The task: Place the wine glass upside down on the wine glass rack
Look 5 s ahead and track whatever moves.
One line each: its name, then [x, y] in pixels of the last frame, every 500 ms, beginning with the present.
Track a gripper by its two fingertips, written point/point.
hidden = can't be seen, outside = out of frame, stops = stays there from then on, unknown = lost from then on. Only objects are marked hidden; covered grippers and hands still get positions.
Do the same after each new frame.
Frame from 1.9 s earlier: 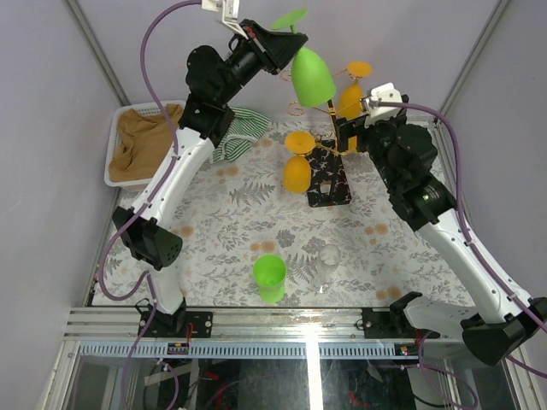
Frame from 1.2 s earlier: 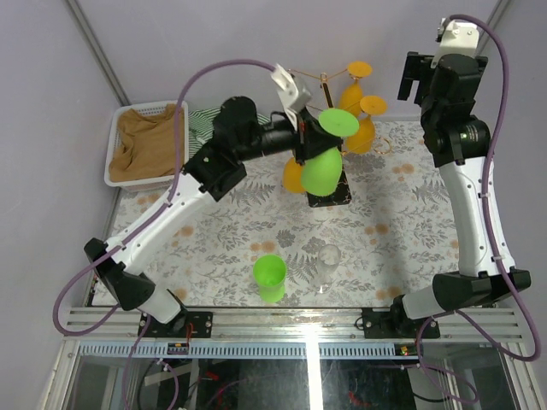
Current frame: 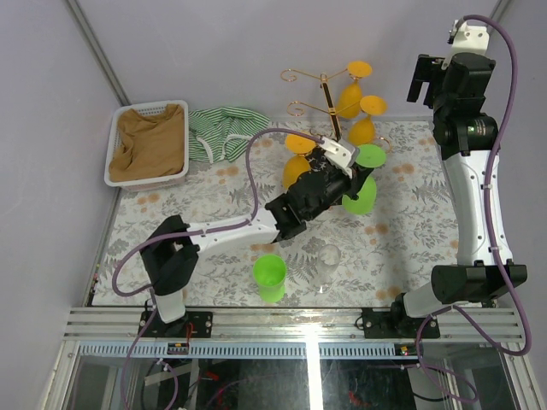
green plastic wine glass: [362, 184] [362, 180] [365, 175] [369, 173] [367, 171] [366, 168] [365, 167] [367, 165] [367, 164] [370, 163] [377, 165]
robot's left gripper: [371, 166]/[372, 167] [367, 163]/[368, 164] [368, 158]/[370, 159] [373, 156]/[375, 156] [370, 154]/[371, 154] [369, 152]/[370, 152] [370, 151]/[372, 151] [373, 150]/[375, 150] [375, 149]/[377, 150] [378, 149]/[379, 149] [378, 148]/[383, 151]

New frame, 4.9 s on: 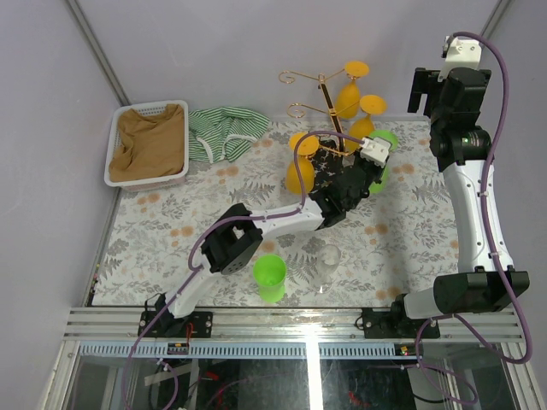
robot's left gripper: [378, 148]/[383, 151] [379, 148]/[385, 151] [382, 153]/[388, 156] [380, 159]/[386, 163] [375, 162]/[382, 166] [368, 155]/[377, 161] [322, 126]/[342, 135] [265, 129]/[284, 132] [294, 209]/[307, 219] [322, 237]/[331, 247] [320, 237]/[329, 249]
robot's right gripper: [423, 93]/[463, 95] [423, 93]/[463, 95] [422, 93]/[463, 95] [422, 93]/[462, 95] [422, 93]/[462, 95] [420, 91]/[460, 93] [416, 96]/[455, 98] [409, 101]/[447, 103] [410, 105]/[448, 108] [411, 108]/[450, 110] [410, 111]/[448, 113]

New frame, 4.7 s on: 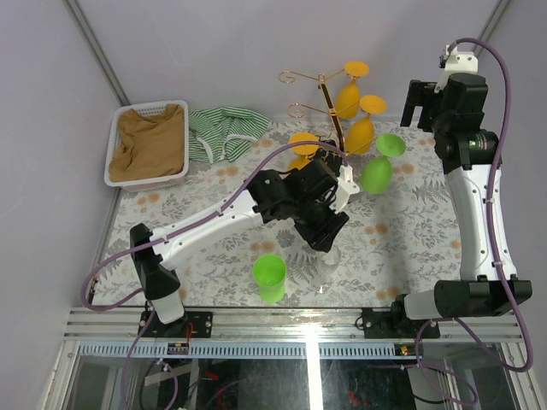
clear wine glass: [327, 267] [327, 267] [327, 267] [327, 267] [327, 267] [327, 267] [326, 249] [321, 226] [299, 165] [272, 91] [286, 62]
robot's left gripper: [322, 240]/[330, 251] [311, 209]/[325, 224] [269, 110]/[288, 115] [260, 93]/[280, 94] [259, 99]/[279, 99] [259, 100]/[278, 100] [259, 99]/[278, 100] [256, 92]/[275, 93] [236, 82]/[257, 80] [222, 79]/[244, 74] [246, 70]/[262, 60]
robot's right gripper: [410, 110]/[449, 112] [401, 117]/[438, 118] [367, 165]/[392, 164] [347, 213]/[368, 209] [334, 246]/[354, 239] [332, 250]/[343, 245] [340, 243]/[340, 243] [348, 214]/[348, 214] [313, 153]/[313, 153] [292, 92]/[292, 92] [312, 72]/[312, 72]

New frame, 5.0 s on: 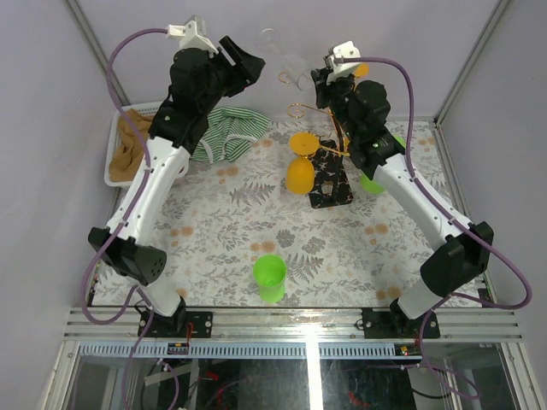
clear wine glass: [287, 61] [273, 65] [267, 65] [263, 70] [260, 70] [260, 66] [260, 65] [259, 66] [243, 68] [250, 94] [261, 126]
robot's left gripper: [245, 70]/[260, 60] [260, 71]/[268, 61] [258, 59]/[262, 52] [256, 56]/[260, 48] [254, 52]/[258, 43] [254, 53]/[259, 43] [255, 50]/[257, 44] [256, 50]/[258, 46] [237, 42]/[240, 40] [239, 101]/[242, 102] [273, 139]/[276, 141]
robot's right gripper: [313, 71]/[313, 71] [300, 74]/[300, 74] [297, 76]/[297, 76] [295, 79]/[295, 79] [293, 81]/[293, 81] [292, 78]/[292, 78] [289, 80]/[289, 80] [284, 96]/[303, 85] [292, 101]/[323, 85] [343, 60]/[379, 52] [353, 66]/[390, 59]

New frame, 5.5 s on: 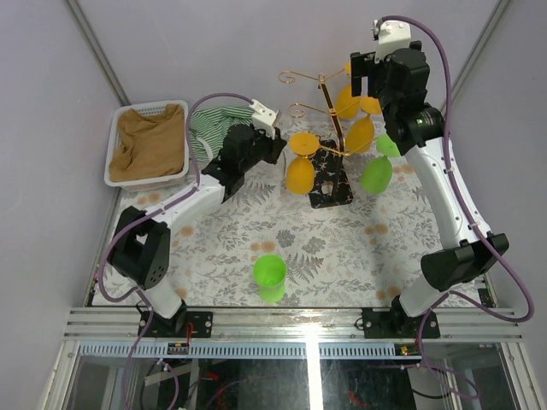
clear wine glass: [273, 159] [285, 141] [297, 131] [306, 127] [305, 125] [304, 122] [305, 120] [303, 119] [298, 118] [294, 118] [291, 117]
robot's left gripper: [284, 141]/[287, 142] [295, 138]/[297, 140] [304, 129]/[306, 131] [309, 128]/[311, 129] [308, 122]/[310, 123] [304, 119]/[308, 121] [301, 114]/[305, 115] [299, 112]/[304, 113] [292, 112]/[298, 113] [286, 110]/[293, 111] [289, 106]/[291, 106]
robot's right gripper: [359, 73]/[396, 66] [362, 73]/[399, 66] [366, 76]/[403, 69] [367, 74]/[404, 67] [370, 74]/[408, 67] stops

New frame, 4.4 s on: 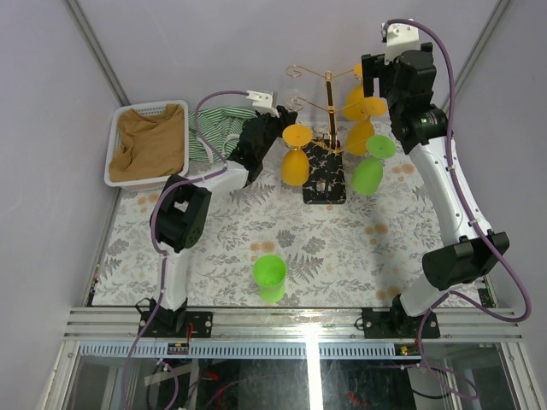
robot's left gripper: [287, 111]/[293, 111] [288, 106]/[291, 107] [289, 106]/[290, 106] [285, 111]/[286, 111] [288, 115]/[289, 115] [289, 120]/[291, 120] [279, 127]/[289, 129] [250, 145]/[268, 147] [223, 165]/[254, 164] [235, 213]/[265, 216] [235, 247]/[263, 257]
robot's right gripper: [374, 74]/[411, 67] [374, 75]/[411, 67] [374, 76]/[411, 68] [372, 79]/[409, 71] [369, 83]/[406, 75] [369, 85]/[405, 77] [369, 85]/[405, 77] [369, 88]/[405, 80] [374, 79]/[412, 72] [368, 88]/[404, 81] [368, 88]/[404, 81]

